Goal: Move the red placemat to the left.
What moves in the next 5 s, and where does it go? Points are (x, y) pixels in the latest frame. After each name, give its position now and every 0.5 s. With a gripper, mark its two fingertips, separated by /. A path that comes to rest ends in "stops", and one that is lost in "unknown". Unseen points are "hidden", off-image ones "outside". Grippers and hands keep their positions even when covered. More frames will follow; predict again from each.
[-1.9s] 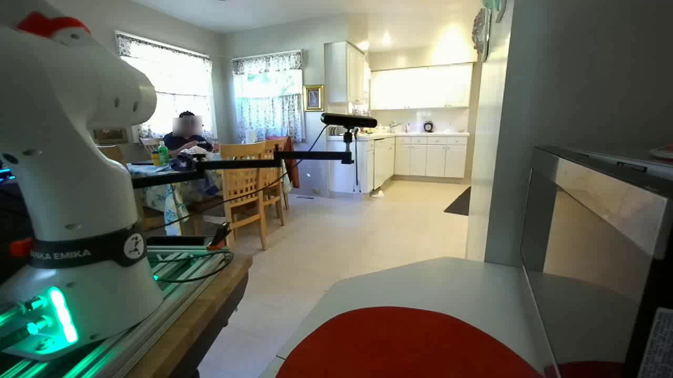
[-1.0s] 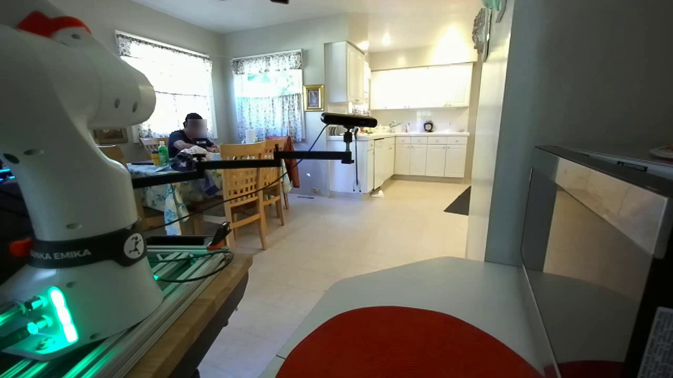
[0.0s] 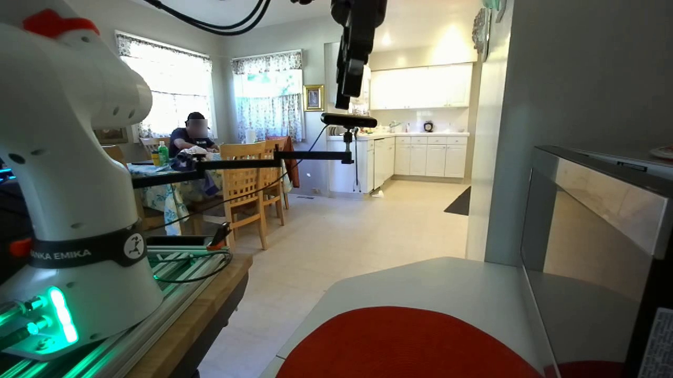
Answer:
gripper: (350, 96)/(342, 108) (354, 113)/(345, 123) (358, 155)/(352, 162) (381, 212)/(379, 210) (405, 240)/(404, 238) (408, 250)/(410, 248) (411, 255)/(412, 252) (424, 280)/(427, 272) (448, 296)/(449, 286) (439, 312)/(440, 302) (439, 317)/(441, 310)

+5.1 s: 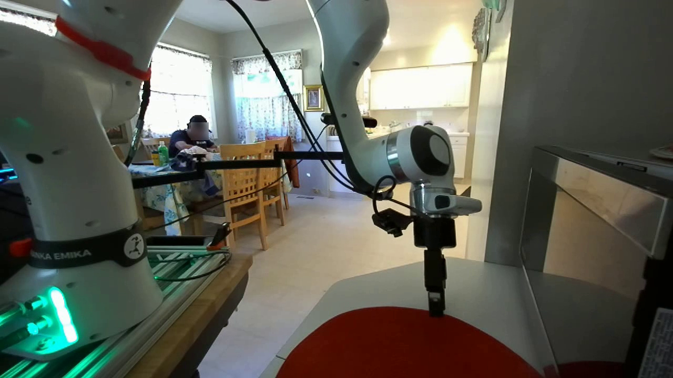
red round placemat: (408, 362) (408, 361) (408, 360) (410, 356) (418, 346) (426, 334) (434, 322) (440, 313) stops
gripper: (438, 317)/(441, 311) (434, 319)/(438, 314) (429, 331)/(433, 326) (432, 333)/(434, 331) (447, 313)/(448, 313) (445, 289)/(445, 289) (445, 271)/(445, 270) (441, 256)/(441, 255) (433, 248)/(433, 248) (433, 244)/(429, 242) (441, 229)/(429, 222)

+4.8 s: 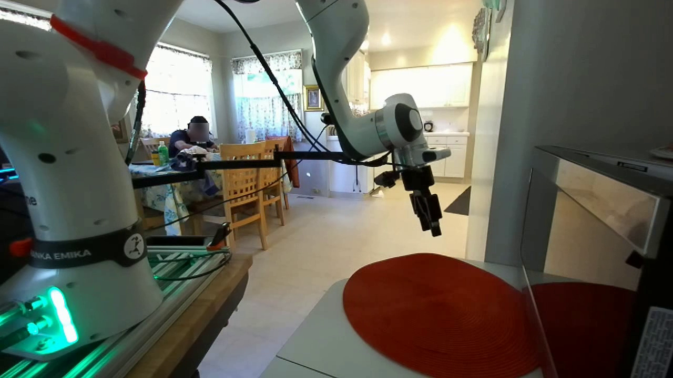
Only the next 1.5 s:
gripper: (437, 237)/(428, 232) (445, 219)/(433, 210) (450, 202)/(440, 192) (431, 185)/(424, 181)

